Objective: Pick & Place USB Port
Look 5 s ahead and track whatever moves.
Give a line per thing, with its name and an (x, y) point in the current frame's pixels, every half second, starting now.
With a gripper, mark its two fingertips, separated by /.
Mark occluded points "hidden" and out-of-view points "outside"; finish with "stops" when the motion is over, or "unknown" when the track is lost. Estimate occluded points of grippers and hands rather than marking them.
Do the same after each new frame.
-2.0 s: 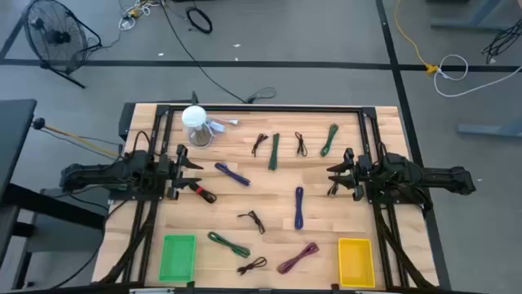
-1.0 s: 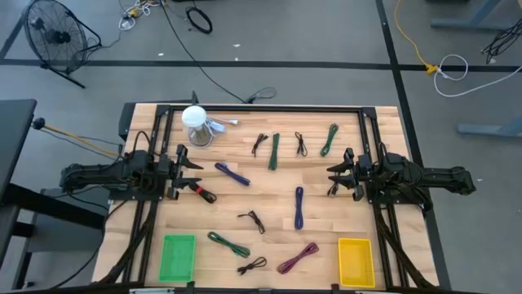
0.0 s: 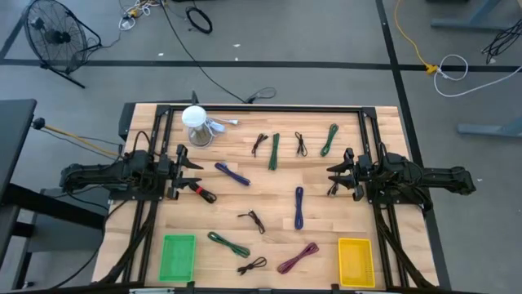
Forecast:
green coiled cable: (329, 140) (329, 140) (329, 140) (329, 140) (329, 140) (329, 140) (329, 140) hidden hidden (327, 139) (322, 152)
robot's left gripper: (203, 169)/(201, 179) (203, 169)/(201, 179) (203, 166)/(202, 176) (202, 165)/(201, 175) (201, 160)/(200, 170) (201, 160)/(200, 170) (201, 160)/(200, 170) (201, 158)/(200, 169) stops
robot's right gripper: (328, 177)/(327, 170) (332, 162)/(332, 155) (353, 128)/(357, 123) (373, 97)/(380, 92) (358, 114)/(366, 110) (330, 144)/(339, 139) (322, 146)/(333, 143) (321, 145)/(333, 142) (321, 144)/(332, 143) (329, 144)/(330, 144) (327, 142)/(327, 141)

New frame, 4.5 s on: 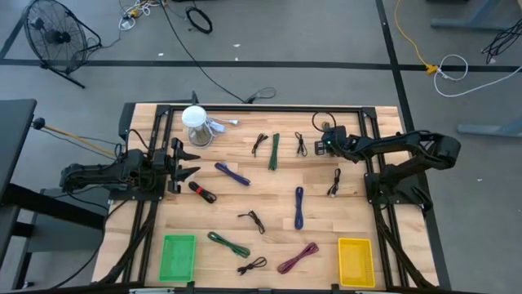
green coiled cable: (327, 139) (322, 152) (317, 165) (310, 200) (313, 221) (321, 235) (353, 247) (356, 254) stops
robot's left gripper: (201, 158)/(200, 168) (200, 155)/(201, 165) (200, 157)/(198, 166) (199, 173)/(194, 181) stops
robot's right gripper: (329, 144)/(330, 144) (327, 142)/(327, 141) (322, 156)/(322, 156) (315, 215)/(315, 214) (321, 230)/(321, 230) (330, 245)/(330, 245) (362, 254)/(363, 254) (363, 262)/(363, 262) (358, 261)/(361, 260) stops

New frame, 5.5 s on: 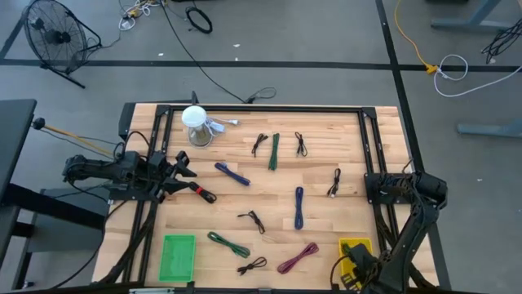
black USB cable: (334, 182) (334, 182) (334, 182) (334, 182) hidden hidden hidden hidden hidden (252, 200) (249, 206)
robot's left gripper: (197, 176)/(191, 185) (197, 176)/(191, 185) (197, 175)/(192, 184) (198, 176)/(192, 184) (199, 177)/(194, 185) (199, 177)/(194, 185) (199, 177)/(194, 185) (200, 177)/(195, 186) (202, 175)/(198, 183) (220, 188)/(216, 198) (244, 199)/(241, 211)
robot's right gripper: (363, 271)/(367, 269) (355, 254)/(355, 253) (333, 215)/(334, 214) (322, 182)/(329, 177) (341, 182)/(350, 177) (332, 182)/(341, 179) (328, 183)/(338, 182) (330, 183)/(330, 183) (273, 182)/(274, 182) (247, 205)/(247, 205) (247, 210)/(247, 210)

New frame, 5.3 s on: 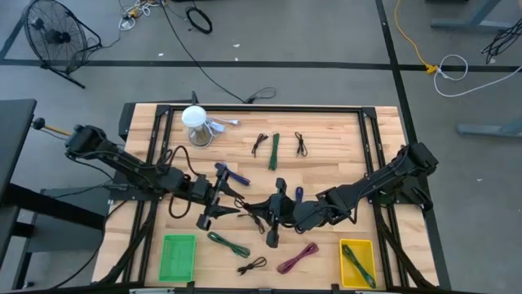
black USB cable: (247, 209) (246, 208) (245, 207) (244, 207) (214, 228) (182, 254) (175, 260) (175, 257) (179, 255) (182, 256) (184, 256)
robot's left gripper: (244, 199)/(240, 211) (243, 196)/(239, 208) (244, 194)/(242, 202) (242, 199)/(242, 200) (212, 216)/(212, 216) (183, 249)/(183, 249) (182, 248)/(182, 249) (181, 248)/(182, 250) (180, 248)/(181, 251) (182, 248)/(182, 252) (189, 224)/(189, 228)
robot's right gripper: (248, 209)/(248, 209) (247, 209)/(247, 209) (244, 210)/(244, 210) (246, 214)/(246, 209) (273, 203)/(275, 196) (279, 197)/(282, 190) stops

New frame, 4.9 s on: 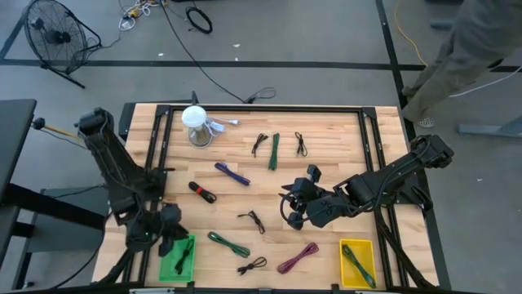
black cable with red strap: (202, 192) (202, 192) hidden hidden hidden hidden (174, 253) (174, 256) (175, 261) (175, 264) (176, 265)
robot's left gripper: (188, 233)/(188, 236) (198, 198)/(197, 205) (204, 185)/(202, 197) (205, 188)/(203, 198) (204, 192)/(203, 194) (192, 218)/(193, 220) (173, 246)/(174, 248) (177, 258)/(178, 259) (174, 256)/(178, 260) (182, 246)/(184, 251) (202, 212)/(204, 218)
robot's right gripper: (279, 194)/(282, 188) (279, 193)/(282, 187) (277, 194)/(279, 188) (276, 194)/(279, 188) (276, 195)/(279, 188) (278, 197)/(281, 192) (277, 198)/(280, 192) (273, 193)/(276, 187) (273, 192)/(275, 186) (271, 198)/(273, 192) (268, 193)/(271, 187)

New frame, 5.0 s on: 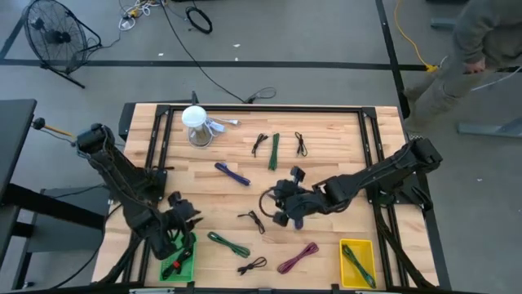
thin black cable: (301, 145) hidden hidden hidden hidden hidden hidden (283, 148) (280, 171) (276, 193) (273, 202)
robot's left gripper: (202, 212)/(204, 218) (210, 193)/(213, 198) (212, 189)/(215, 194) (212, 189)/(215, 194) (212, 189)/(215, 194) (212, 190)/(215, 195) (212, 190)/(215, 195) (218, 191)/(221, 196) (248, 192)/(249, 199) (261, 187)/(260, 194) (262, 190)/(260, 197)
robot's right gripper: (268, 193)/(271, 187) (287, 158)/(293, 153) (292, 147)/(301, 141) (298, 149)/(307, 143) (295, 150)/(303, 145) (298, 151)/(303, 148) (301, 149)/(301, 149) (296, 148)/(296, 148) (278, 176)/(278, 176) (281, 202)/(281, 202) (272, 203)/(272, 203)

